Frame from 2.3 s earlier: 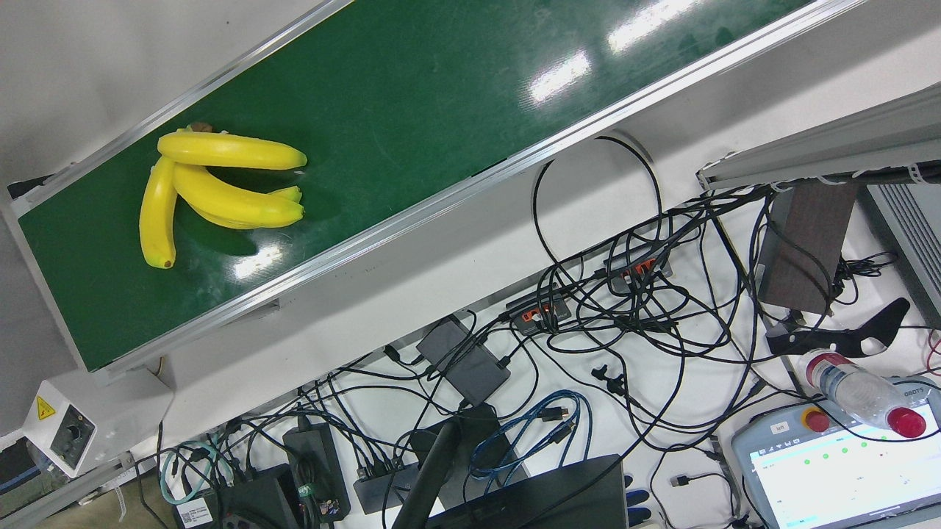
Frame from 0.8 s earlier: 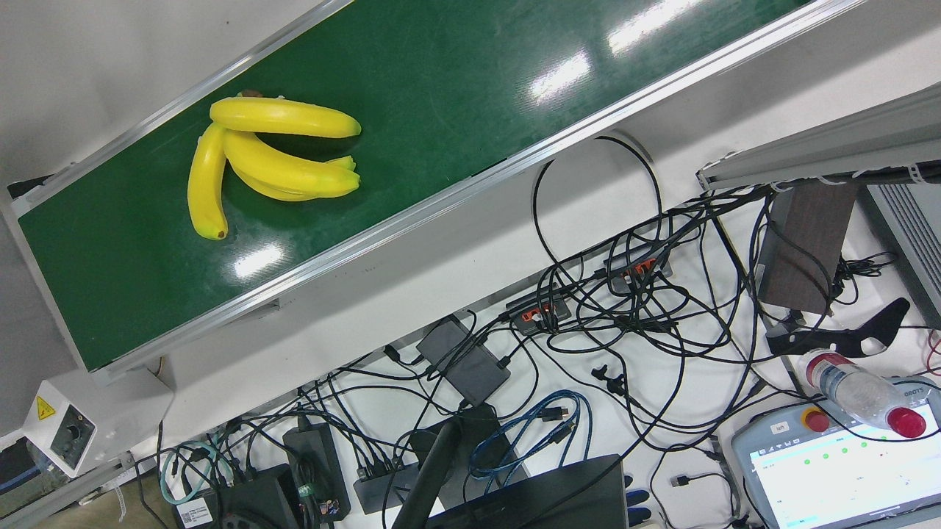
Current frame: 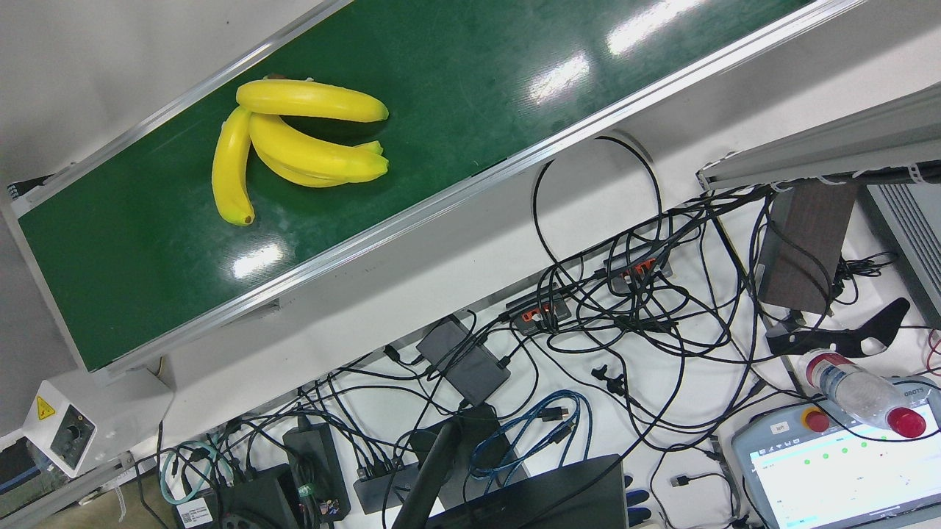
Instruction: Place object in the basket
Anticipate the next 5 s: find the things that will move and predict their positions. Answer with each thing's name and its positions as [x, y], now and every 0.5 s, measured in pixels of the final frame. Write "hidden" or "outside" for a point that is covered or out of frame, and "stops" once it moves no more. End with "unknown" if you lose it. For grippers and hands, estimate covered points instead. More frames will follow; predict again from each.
bunch of yellow bananas: [296, 141] [315, 128] [334, 116] [353, 104] [374, 92] [394, 80] [415, 68] [436, 56] [457, 45] [478, 36] [499, 31]

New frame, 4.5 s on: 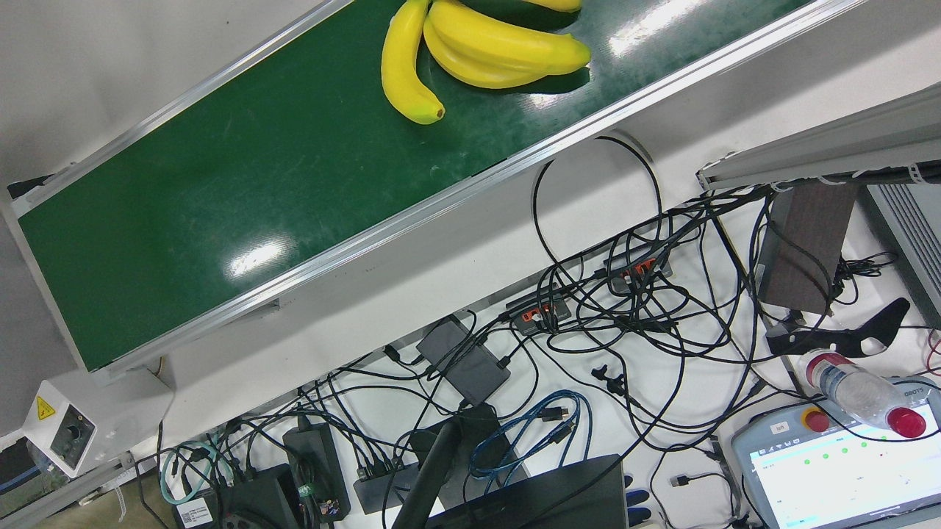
bunch of yellow bananas: [479, 35] [500, 30] [521, 26] [542, 21] [566, 17] [580, 13] [585, 11] [590, 8] [612, 4] hidden hidden

